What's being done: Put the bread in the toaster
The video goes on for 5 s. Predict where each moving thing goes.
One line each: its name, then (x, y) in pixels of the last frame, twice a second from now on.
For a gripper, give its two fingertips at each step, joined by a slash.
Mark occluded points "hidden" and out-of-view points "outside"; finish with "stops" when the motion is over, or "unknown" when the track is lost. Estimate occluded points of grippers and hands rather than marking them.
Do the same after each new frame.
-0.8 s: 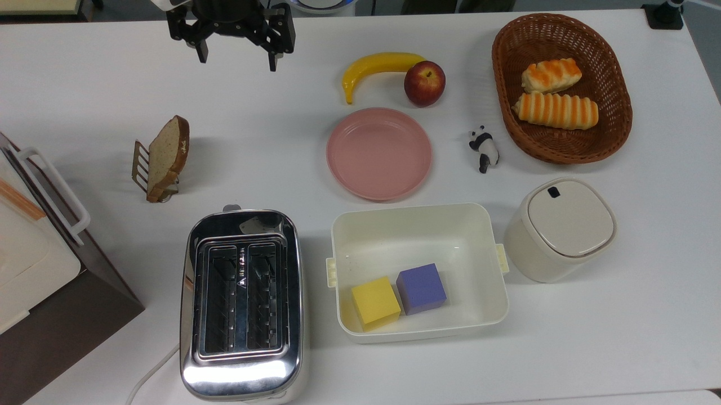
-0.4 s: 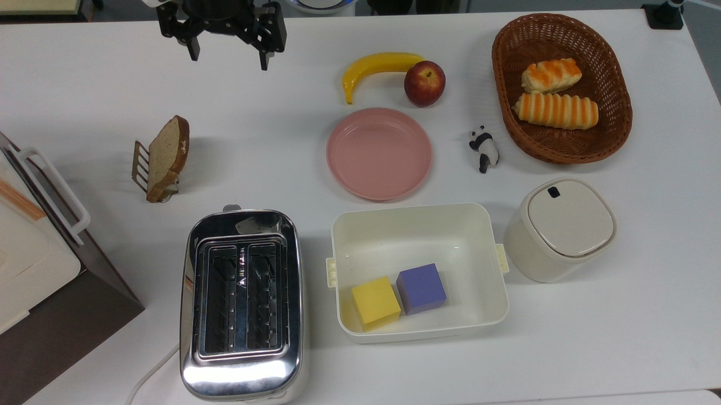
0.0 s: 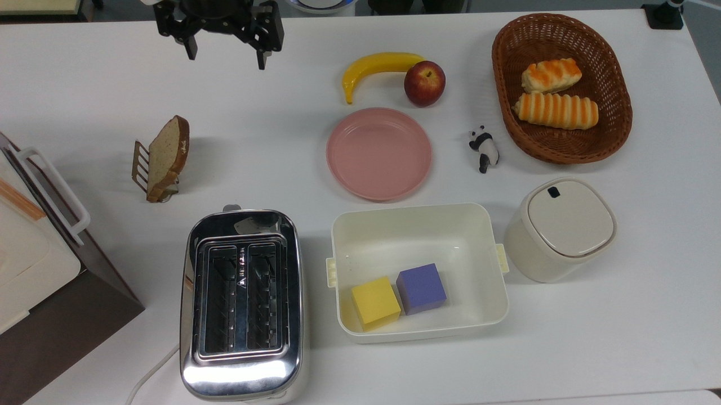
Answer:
slice of bread: (168, 159) (168, 159) (168, 159) (168, 159) (168, 159) (166, 159) (151, 151) (145, 141) (150, 145) (165, 182) (229, 248)
gripper: (195, 56)/(259, 65) (184, 44)/(245, 51) (199, 60)/(255, 61) (183, 92)/(234, 93) (159, 115)/(201, 119) (162, 126)/(184, 128) (150, 124)/(163, 126) (135, 108)/(150, 110) (137, 109)/(148, 111) (156, 145)/(169, 146) (225, 209)/(236, 209)

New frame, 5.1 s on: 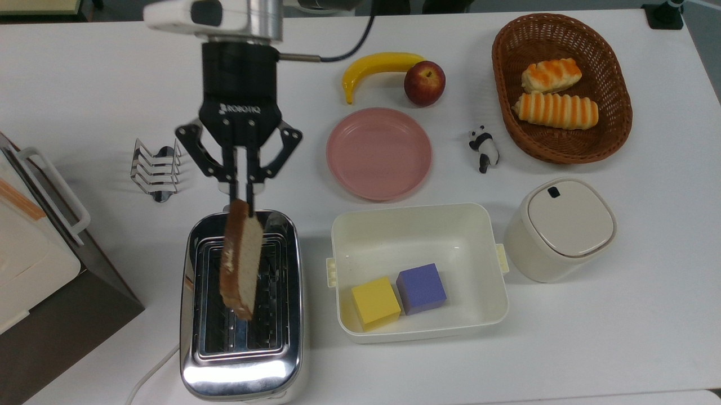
slice of bread: (241, 260) (264, 296) (258, 300) (241, 299) (245, 295) (273, 294) (269, 292) (255, 274) (253, 272) (269, 300) (269, 300)
gripper: (235, 216)/(246, 217) (263, 260)/(276, 260) (249, 261)/(262, 261) (237, 260)/(249, 260) (243, 253)/(256, 253) (277, 252)/(290, 251) (274, 252)/(287, 251) (241, 230)/(254, 230) (245, 222)/(261, 222) (224, 217)/(283, 215) (234, 199)/(299, 195)

